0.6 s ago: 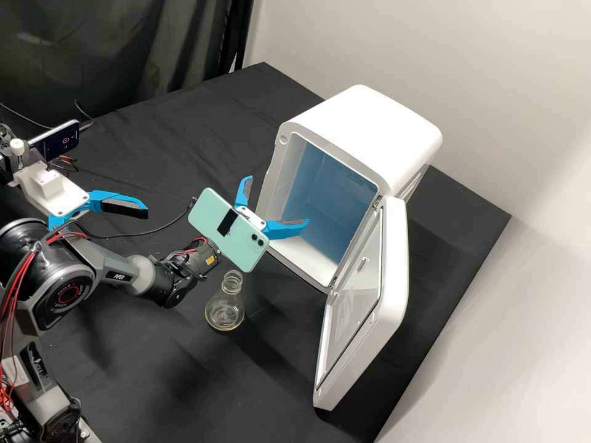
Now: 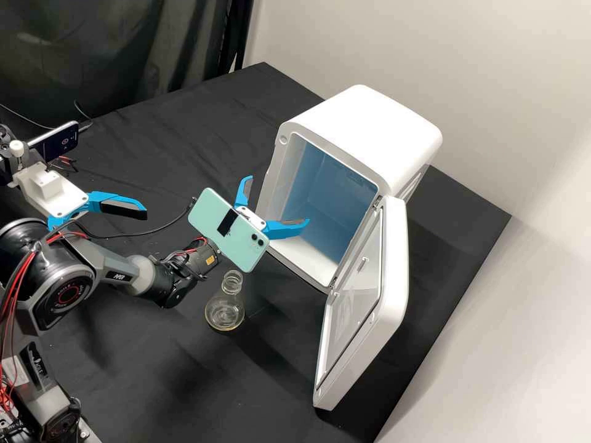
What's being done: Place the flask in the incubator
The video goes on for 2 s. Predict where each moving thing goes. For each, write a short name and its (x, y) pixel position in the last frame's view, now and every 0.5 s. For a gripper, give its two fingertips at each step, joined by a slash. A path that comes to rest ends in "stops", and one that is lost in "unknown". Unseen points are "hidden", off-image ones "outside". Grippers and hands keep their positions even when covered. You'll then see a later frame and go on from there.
left gripper: (147, 215)/(67, 258) (143, 213)/(70, 256) (147, 199)/(86, 240) (138, 184)/(80, 224) (132, 179)/(73, 219)

